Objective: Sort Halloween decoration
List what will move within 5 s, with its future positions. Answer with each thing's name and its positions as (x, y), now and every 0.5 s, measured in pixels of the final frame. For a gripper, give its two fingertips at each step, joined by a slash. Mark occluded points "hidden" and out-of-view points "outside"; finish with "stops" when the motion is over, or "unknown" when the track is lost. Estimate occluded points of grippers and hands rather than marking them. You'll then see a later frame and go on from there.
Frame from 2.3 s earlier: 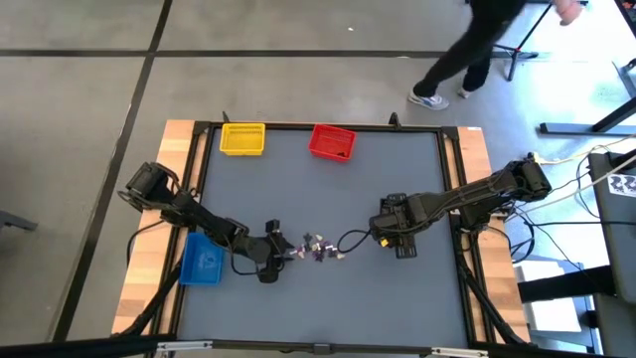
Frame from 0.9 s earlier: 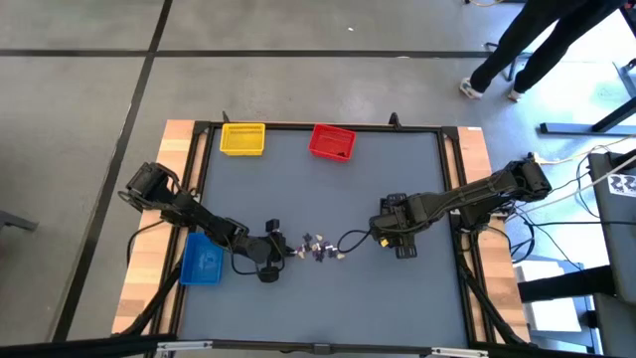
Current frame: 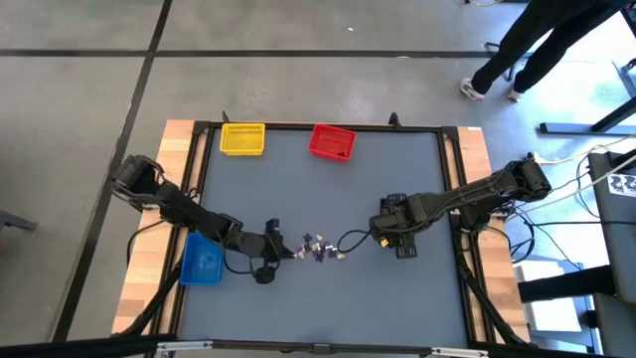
small white bone: (295, 255) (278, 253) (242, 262) (215, 267) (205, 264) stops
robot's left gripper: (294, 256)/(294, 257) (278, 250)/(278, 251) (237, 264)/(237, 264) (211, 268)/(211, 268) (204, 262)/(204, 263) (201, 260)/(206, 263) (203, 261)/(208, 265) (228, 259)/(231, 262) (266, 232)/(266, 236) (285, 239)/(285, 246) (303, 250)/(302, 258)

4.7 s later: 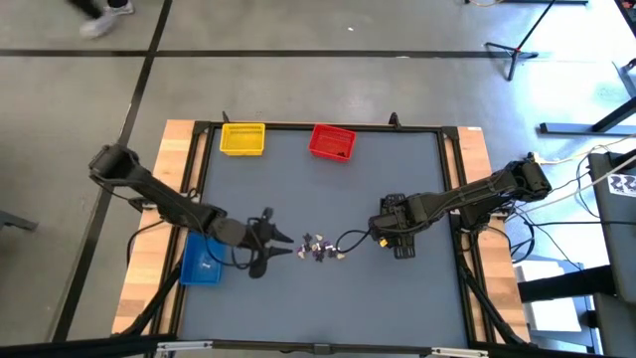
small white bone: (307, 248) (307, 248) (307, 248) (307, 248) (313, 240) (329, 222) stops
robot's left gripper: (294, 244)/(293, 252) (312, 255)/(310, 263) (306, 257)/(304, 264) (304, 253)/(303, 260) (304, 253)/(303, 260) (303, 253)/(302, 261) (303, 254)/(302, 261) (303, 256)/(303, 259) (304, 256)/(304, 259) (307, 257)/(307, 261) (317, 250)/(317, 254)

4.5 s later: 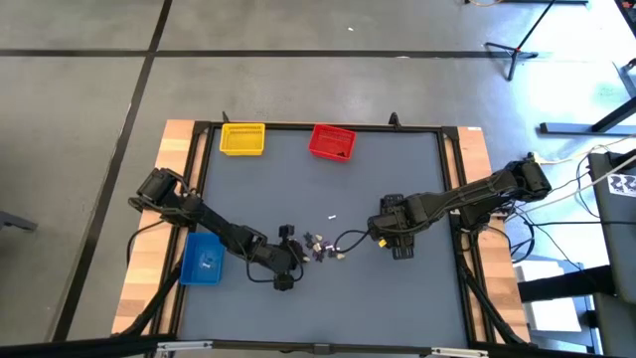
robot's left gripper: (307, 257)/(307, 261) (317, 250)/(317, 254) (276, 177)/(277, 180) (242, 142)/(245, 144) (235, 142)/(237, 143) (232, 147)/(235, 149) (230, 146)/(237, 149) (245, 157)/(251, 160) (260, 187)/(265, 190) (258, 190)/(264, 193) (263, 196)/(269, 199)

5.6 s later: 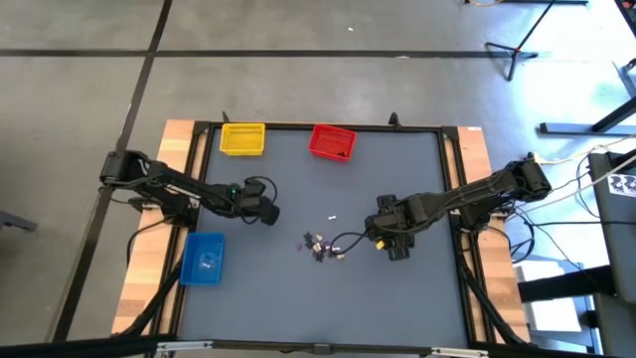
robot's left gripper: (262, 200)/(267, 203) (264, 201)/(266, 203) (264, 202)/(266, 203) (270, 183)/(272, 184) (250, 146)/(253, 146) (240, 139)/(243, 140) (234, 137)/(240, 139) (248, 147)/(254, 149) (269, 166)/(274, 170) (283, 189)/(286, 194) (284, 196)/(287, 201)
robot's right gripper: (383, 238)/(381, 225) (383, 238)/(381, 225) (383, 238)/(381, 225) (383, 238)/(381, 225) (383, 238)/(380, 225) (383, 238)/(380, 225) (382, 238)/(380, 225) (368, 241)/(364, 228) (348, 239)/(343, 226) (341, 226)/(337, 213) (336, 223)/(333, 211)

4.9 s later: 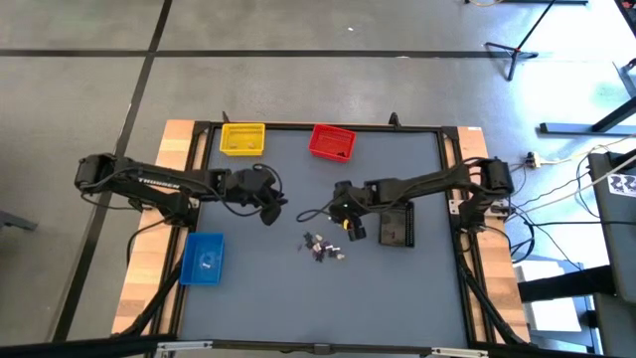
small white bone: (332, 218) hidden hidden hidden hidden hidden hidden (303, 202) (297, 201) stops
robot's right gripper: (337, 223)/(334, 211) (336, 225)/(333, 213) (336, 224)/(333, 213) (336, 223)/(333, 212) (335, 219)/(334, 216) (335, 219)/(334, 217) (332, 215)/(331, 213) (310, 206)/(310, 204) (299, 201)/(298, 199) stops

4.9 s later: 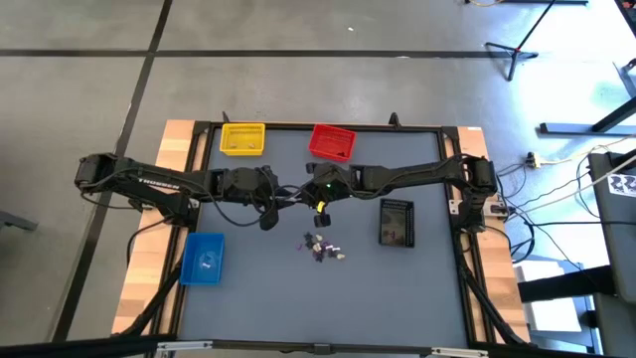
small white bone: (295, 201) (295, 201) (295, 201) (295, 201) (294, 204) (249, 229) (224, 243) (214, 251) (212, 254) stops
robot's left gripper: (293, 196)/(294, 203) (293, 198)/(293, 201) (293, 199)/(293, 200) (293, 199)/(293, 200) (293, 202)/(293, 202) (247, 226)/(247, 226) (216, 243)/(216, 244) (209, 249)/(211, 250) (206, 251)/(208, 252) (207, 250)/(213, 251) (255, 227)/(257, 229)
robot's right gripper: (296, 201)/(296, 199) (296, 201)/(296, 199) (296, 201)/(296, 199) (296, 200)/(296, 199) (298, 205)/(297, 195) (304, 217)/(303, 207) (308, 230)/(306, 220) (312, 245)/(310, 235) (312, 245)/(310, 235) (313, 245)/(311, 235) (334, 246)/(332, 236)

